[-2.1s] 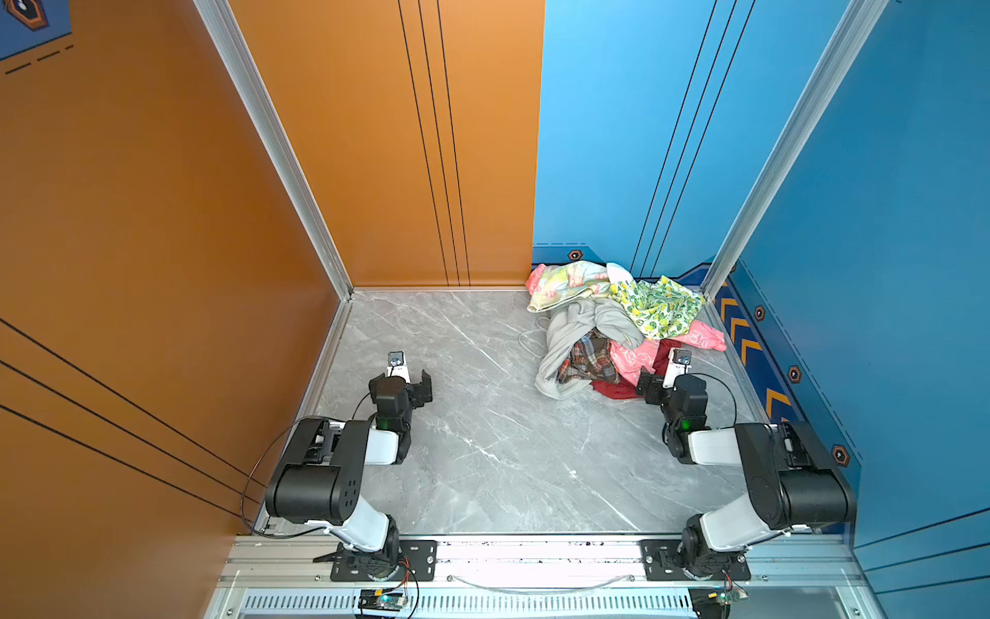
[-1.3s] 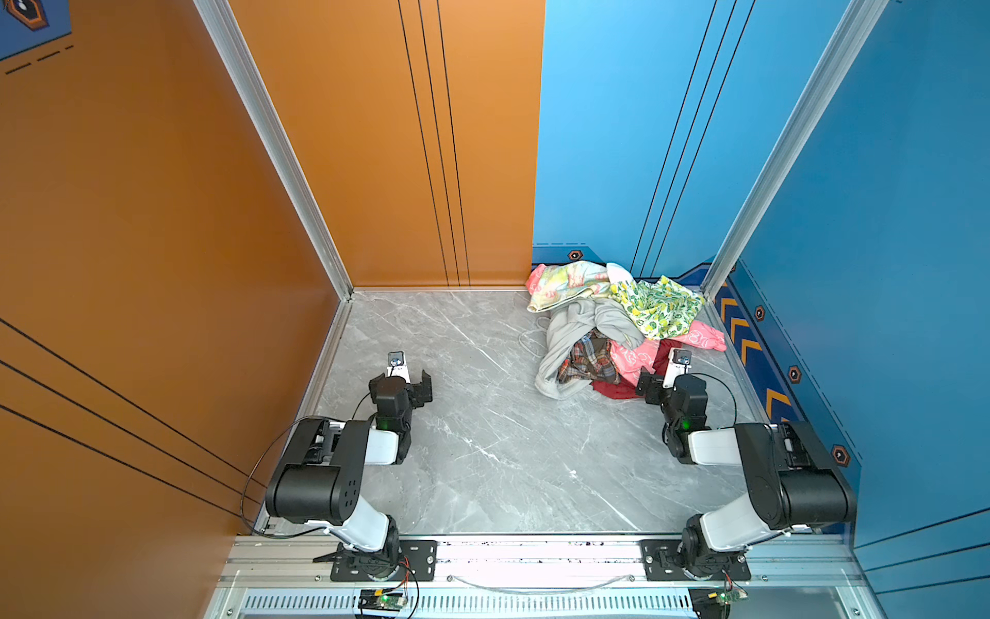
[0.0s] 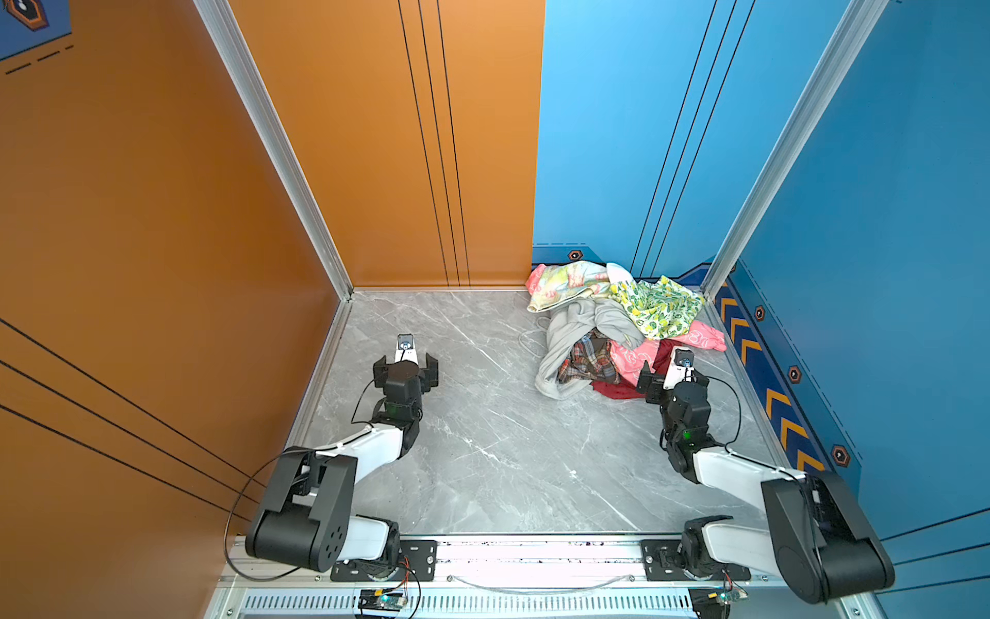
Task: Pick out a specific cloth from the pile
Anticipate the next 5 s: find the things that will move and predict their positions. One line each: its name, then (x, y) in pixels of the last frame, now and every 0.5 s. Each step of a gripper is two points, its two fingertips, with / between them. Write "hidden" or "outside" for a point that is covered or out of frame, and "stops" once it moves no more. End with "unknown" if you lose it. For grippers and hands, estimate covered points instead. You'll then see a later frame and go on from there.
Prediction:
pink printed cloth: (657, 347) (657, 347) (657, 347) (657, 347) (657, 345) (657, 335) (654, 309) (654, 292) (654, 275) (656, 264) (657, 279)
brown plaid cloth: (591, 354) (591, 354) (591, 354) (591, 354) (591, 354) (593, 351) (600, 338) (581, 336) (563, 333) (552, 331) (552, 331)
grey cloth: (580, 337) (580, 337) (580, 337) (580, 337) (580, 337) (579, 331) (575, 317) (567, 331) (559, 345) (554, 353) (554, 353)
pastel floral cloth: (572, 285) (572, 285) (572, 285) (572, 285) (572, 285) (571, 284) (564, 280) (564, 272) (563, 263) (564, 258) (569, 266)
green lemon-print cloth: (657, 305) (657, 305) (657, 305) (657, 305) (657, 304) (653, 293) (634, 260) hidden hidden hidden hidden
robot's left gripper: (387, 358)/(426, 356) (422, 331)/(463, 334) (488, 353)/(522, 366) (509, 370)/(541, 386) (511, 374)/(543, 390) (511, 373)/(543, 390) (510, 378)/(542, 395) (510, 378)/(543, 396) (512, 375)/(544, 394) (511, 374)/(543, 391) (550, 321)/(585, 340)
robot's right gripper: (646, 363)/(688, 368) (663, 329)/(707, 342) (657, 360)/(688, 378) (639, 370)/(658, 388) (633, 364)/(642, 374) (638, 323)/(638, 323) (653, 255)/(653, 256) (667, 212)/(668, 213) (703, 166)/(704, 167) (722, 155)/(722, 155) (709, 182)/(710, 182)

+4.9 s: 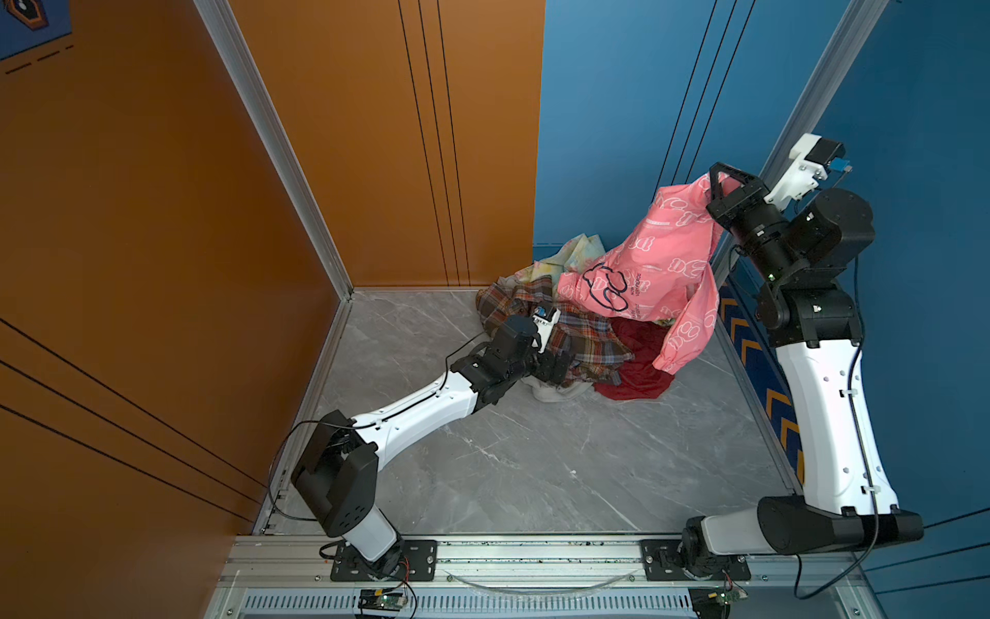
pink printed cloth: (657, 269) (656, 319) (660, 326) (654, 335) (653, 340) (653, 351) (656, 334) (652, 298) (625, 275) (590, 252) (527, 259)
robot's left gripper: (539, 339)/(574, 356) (605, 280)/(635, 304) (642, 288)/(666, 319) (650, 294)/(664, 311) (646, 307)/(664, 329) (654, 325)/(655, 326) (658, 301)/(659, 302) (647, 249)/(648, 250) (620, 223)/(621, 225) (570, 181)/(571, 182) (502, 146)/(503, 147)
robot's right gripper: (716, 166)/(717, 167) (685, 217)/(685, 217) (680, 230)/(681, 231) (670, 240)/(671, 241) (668, 243)/(668, 244) (659, 261)/(660, 262) (645, 325)/(677, 335) (643, 354)/(682, 361) (618, 361)/(657, 360) (605, 363)/(644, 356) (603, 360)/(642, 353)

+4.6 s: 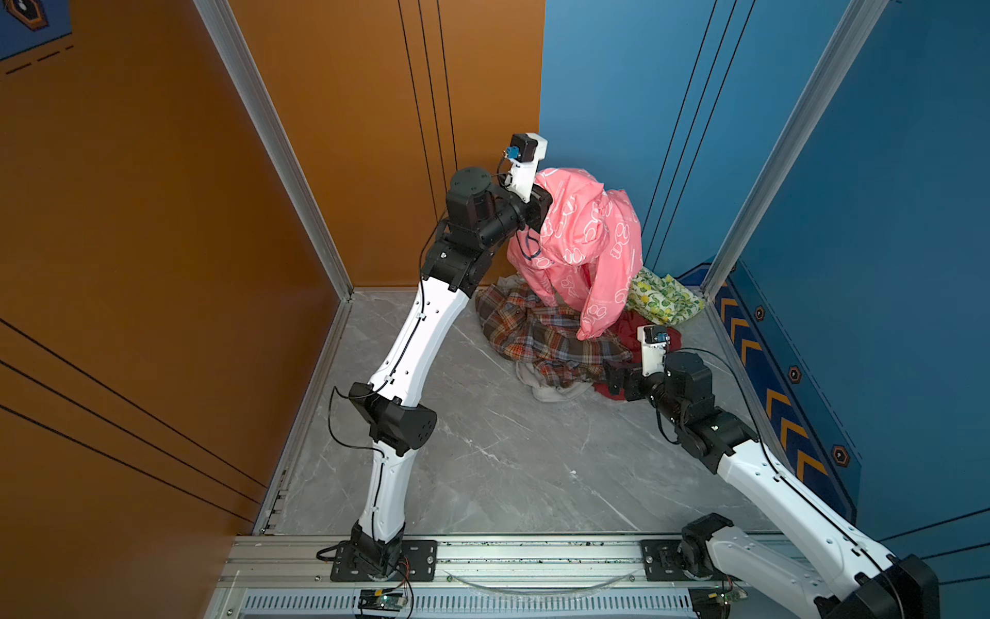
pink printed cloth: (583, 248) (513, 262) (443, 276) (397, 298) (385, 347) (390, 384) (399, 398) (393, 400) stops
robot's left gripper: (561, 174)/(562, 175) (484, 142)/(486, 143) (402, 173)/(404, 174) (372, 216)/(374, 217) (344, 290)/(345, 289) (362, 340)/(364, 340) (396, 375)/(398, 375) (388, 394)/(389, 395) (387, 399)/(389, 399) (379, 397)/(393, 396) (371, 378)/(405, 376)
robot's right gripper: (604, 362)/(644, 355) (601, 360)/(640, 352) (589, 362)/(627, 353) (584, 361)/(621, 351) (570, 365)/(606, 355) (563, 377)/(597, 367) (559, 382)/(593, 372) (554, 388)/(587, 376) (550, 393)/(583, 379) (551, 391)/(585, 375) (555, 378)/(590, 364)

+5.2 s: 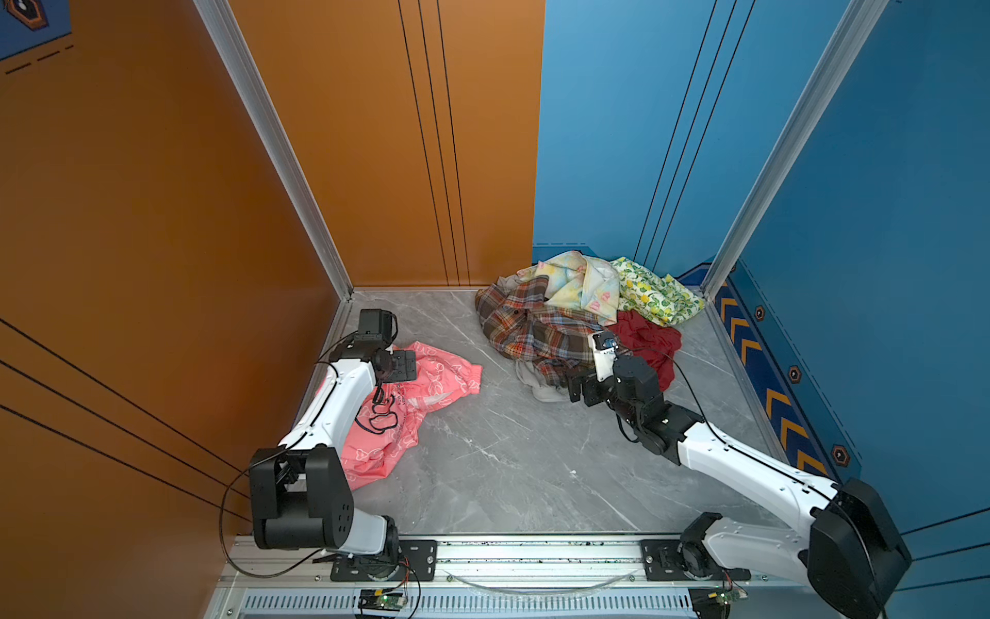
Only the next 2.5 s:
robot's left gripper: (367, 373)/(407, 369) (373, 369)/(413, 363) (367, 369)/(405, 361) (369, 365)/(407, 359) (387, 374)/(423, 372) (388, 373)/(425, 372)
robot's right gripper: (564, 370)/(601, 357) (611, 357)/(652, 353) (649, 370)/(691, 376) (652, 374)/(692, 382) (650, 373)/(690, 380) (646, 364)/(684, 370)

